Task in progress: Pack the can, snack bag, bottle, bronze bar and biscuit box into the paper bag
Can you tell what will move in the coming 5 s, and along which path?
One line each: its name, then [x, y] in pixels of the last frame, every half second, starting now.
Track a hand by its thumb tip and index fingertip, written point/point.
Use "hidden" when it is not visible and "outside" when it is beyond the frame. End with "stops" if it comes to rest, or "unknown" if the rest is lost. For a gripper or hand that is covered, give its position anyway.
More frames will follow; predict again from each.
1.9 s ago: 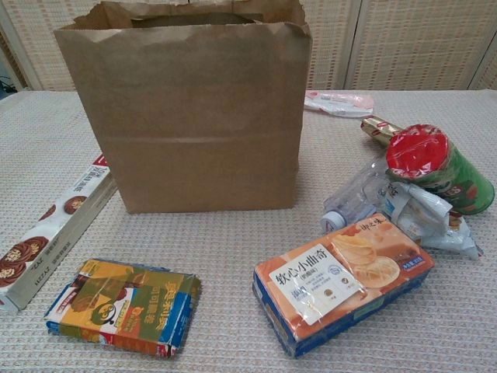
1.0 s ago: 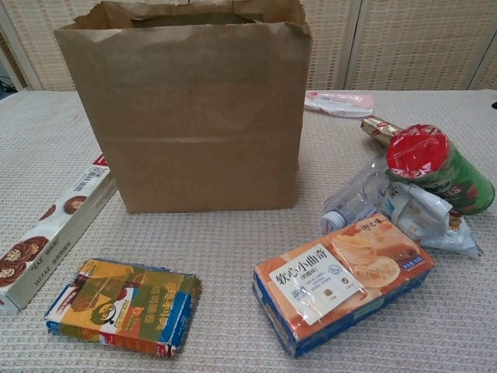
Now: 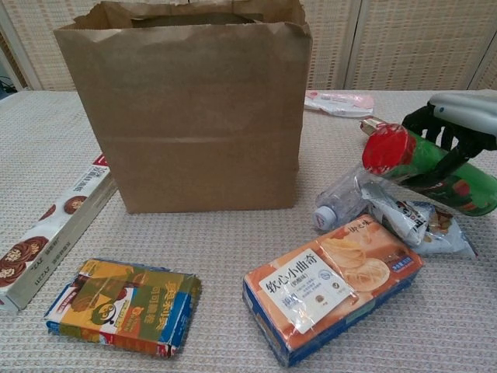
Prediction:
green chip can with red lid: [431, 169] [453, 54] hidden [272, 2] [184, 13] hidden hidden hidden hidden hidden hidden
pale blue snack bag: [419, 223] [419, 223] [419, 223] [419, 223] [419, 223] [419, 223] [419, 223] [418, 223] [418, 222] [440, 154] [433, 6]
five-fingered robot hand: [401, 183]/[403, 127] outside outside outside [146, 41]/[159, 0] outside [452, 137]/[419, 33] [445, 228]/[403, 158] [424, 244]/[397, 190] [436, 209]/[421, 158] outside

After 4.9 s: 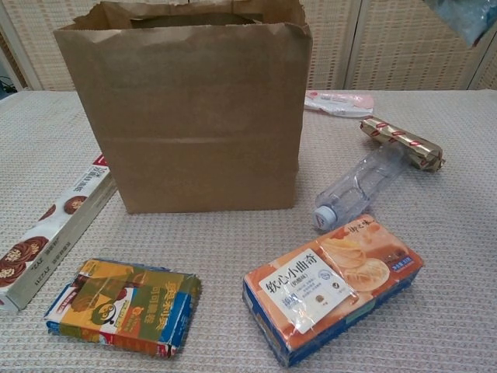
pale blue snack bag: [462, 6] [318, 4] [226, 10] [208, 20] [207, 20] [207, 20] [207, 20] [207, 20] [207, 20] [207, 20] [190, 23]
clear plastic bottle: [363, 186] [363, 186] [363, 186] [363, 186] [363, 186] [363, 186] [363, 186] [371, 147] hidden hidden [182, 9]
bronze foil-wrapped bar: [402, 144] [402, 144] [402, 144] [402, 144] [402, 144] [402, 144] [402, 144] [402, 145] [397, 149] [394, 151] hidden
five-fingered robot hand: outside outside outside [300, 5]/[268, 0] [413, 69]/[364, 35] [424, 179]/[352, 117] [390, 202]/[333, 162] [381, 163]/[350, 132] outside outside [191, 22]/[180, 0]

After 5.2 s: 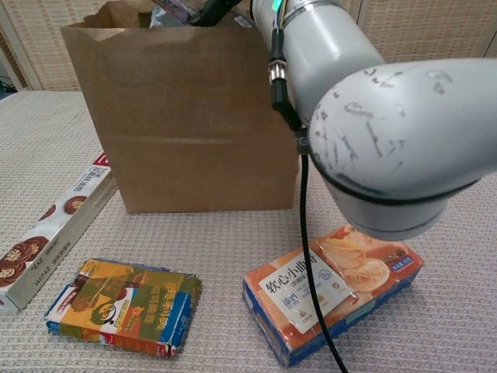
clear plastic bottle: [182, 9] [201, 21] hidden hidden hidden hidden hidden hidden hidden hidden hidden
bronze foil-wrapped bar: hidden [394, 151] [394, 151] [394, 151] [394, 151] [390, 153] [376, 148] [358, 48] hidden hidden [214, 18]
five-fingered robot hand: [191, 22]/[180, 0] [221, 5]/[198, 0] [367, 16]/[354, 0] [416, 99]/[421, 48] [404, 153]/[416, 96] [389, 174]/[401, 122] [374, 163]/[381, 132] [359, 72]/[372, 25] outside outside [234, 28]/[234, 0]

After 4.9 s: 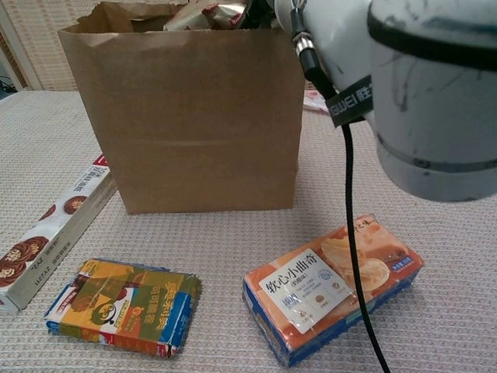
orange and blue biscuit box: [332, 288] [332, 288] [332, 288] [332, 288] [329, 288] [328, 289] [332, 294] [331, 296] [317, 249] [295, 85] hidden
five-fingered robot hand: [235, 31]/[237, 0] [258, 18]/[249, 0] [378, 45]/[340, 23] [376, 204]/[313, 140] [360, 276]/[290, 196] [356, 286]/[281, 204] [362, 310]/[279, 227] [358, 330]/[275, 249] [335, 282]/[274, 211] [304, 120]/[261, 60] outside

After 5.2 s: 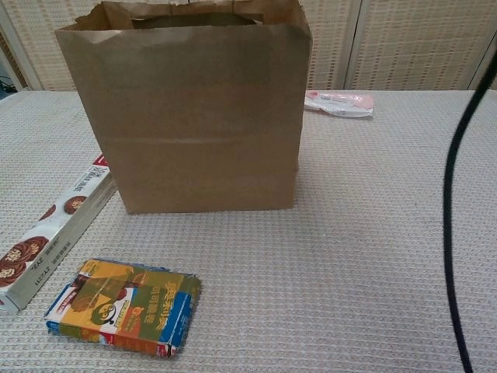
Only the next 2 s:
orange and blue biscuit box: hidden [224, 2] [221, 28] [206, 51] [206, 51]
five-fingered robot hand: outside [208, 21]/[190, 0] [218, 2]/[198, 0] [339, 10]/[311, 0] outside

